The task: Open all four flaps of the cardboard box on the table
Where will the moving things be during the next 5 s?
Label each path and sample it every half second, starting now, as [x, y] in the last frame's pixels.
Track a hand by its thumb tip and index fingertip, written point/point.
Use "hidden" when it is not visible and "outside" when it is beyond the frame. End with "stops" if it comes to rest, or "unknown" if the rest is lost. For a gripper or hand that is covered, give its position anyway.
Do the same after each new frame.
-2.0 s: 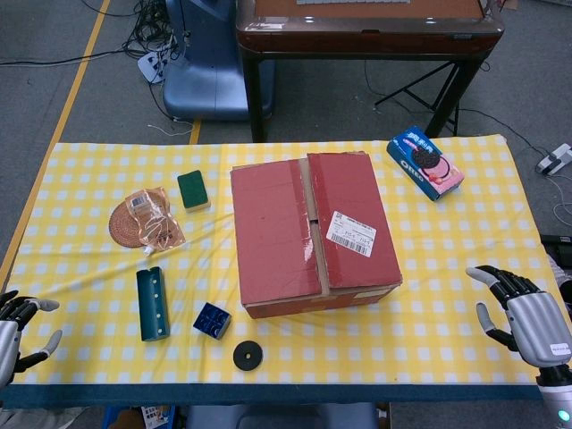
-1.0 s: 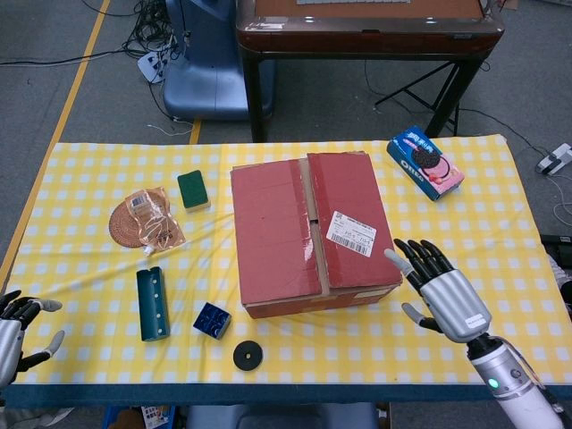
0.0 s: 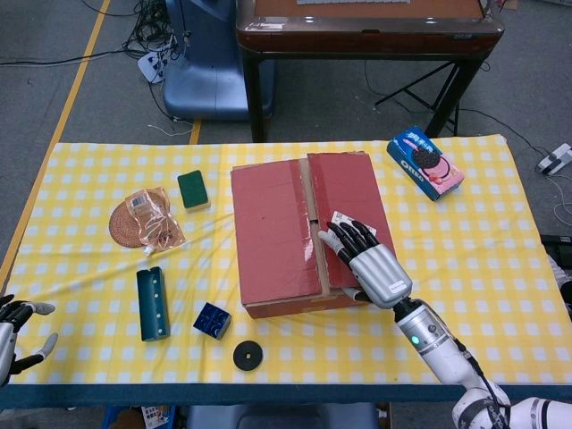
left robot hand: [55, 334]/[54, 308] [58, 333]/[56, 307] [63, 332]/[62, 307] [66, 331]/[66, 305] [102, 317]/[109, 289] [181, 307]/[199, 276] [258, 292]/[279, 273] [301, 289]/[317, 273] [319, 280]/[327, 261] [314, 273]/[317, 260] [308, 266]/[313, 248]
right robot hand: [344, 289]/[320, 233] [366, 278]/[347, 218] [430, 259]/[428, 206] [484, 275]/[490, 222] [492, 271]/[500, 215] [498, 265]/[509, 210] [497, 266]/[507, 211] [496, 270]/[505, 215] [502, 273]/[512, 218] stops

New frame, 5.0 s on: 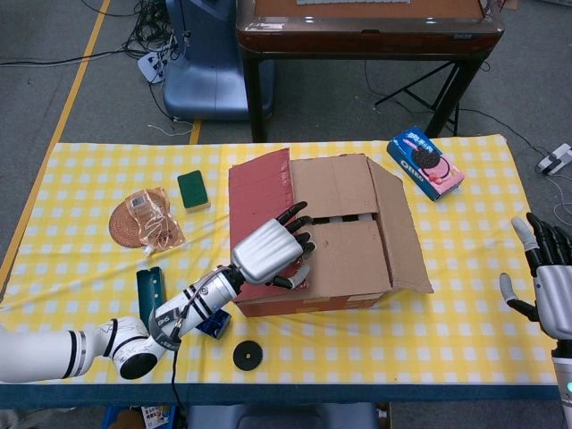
left robot hand: [308, 266]/[313, 248] [294, 254]/[296, 234] [266, 234]/[265, 214] [234, 221]/[231, 200] [202, 215]/[199, 198] [155, 216]/[152, 203] [94, 231]/[95, 221] [69, 247]/[71, 235] [64, 257]/[68, 244] [60, 262]/[65, 248] [53, 265]/[58, 252]
right robot hand: [503, 275]/[514, 219] [504, 273]/[515, 217] [503, 271]/[514, 216] [497, 271]/[506, 215] [487, 271]/[491, 216] [453, 261]/[449, 208] [394, 240]/[378, 191] [356, 224]/[338, 176] [345, 216]/[328, 169] [345, 190]/[330, 134] [343, 152]/[333, 96]

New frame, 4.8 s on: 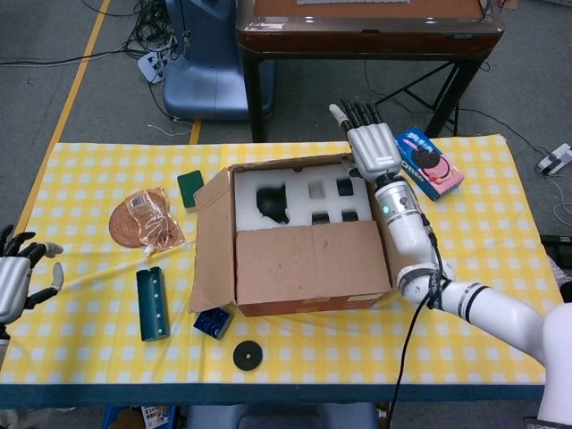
left robot hand: [57, 264]/[62, 250] [48, 268]/[52, 255] [44, 271]/[48, 257] [51, 272]/[55, 259] [53, 274]/[57, 262] [52, 277]/[56, 265] [51, 279]/[55, 266] [52, 277]/[56, 266] [56, 275]/[60, 263] [60, 273]/[63, 260] [64, 271]/[67, 259]
right robot hand: [343, 162]/[332, 106] [342, 137]/[335, 81] [340, 125]/[334, 71] [341, 146]/[325, 109] [359, 187]/[340, 166] [371, 217]/[351, 207] [368, 223]/[349, 214] [372, 223]/[351, 216] [379, 218]/[356, 213] [386, 215]/[355, 213] [396, 214]/[359, 209]

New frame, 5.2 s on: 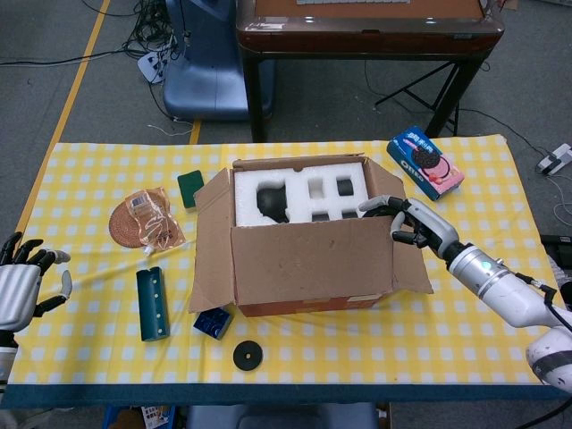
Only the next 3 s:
red cardboard box: [309, 236] [309, 236] [309, 236] [310, 240] [310, 253] [310, 258] [310, 259]
left robot hand: [66, 271]/[69, 258] [72, 271]/[75, 257] [72, 271]/[75, 257] [68, 272]/[71, 259] [65, 273]/[68, 260] [58, 274]/[61, 260] [48, 283]/[51, 267]
right robot hand: [400, 214]/[361, 207] [418, 238]/[370, 234] [433, 251]/[384, 253] [416, 264]/[371, 271] [417, 257]/[373, 264] [428, 262]/[392, 246] [475, 276]/[450, 246]

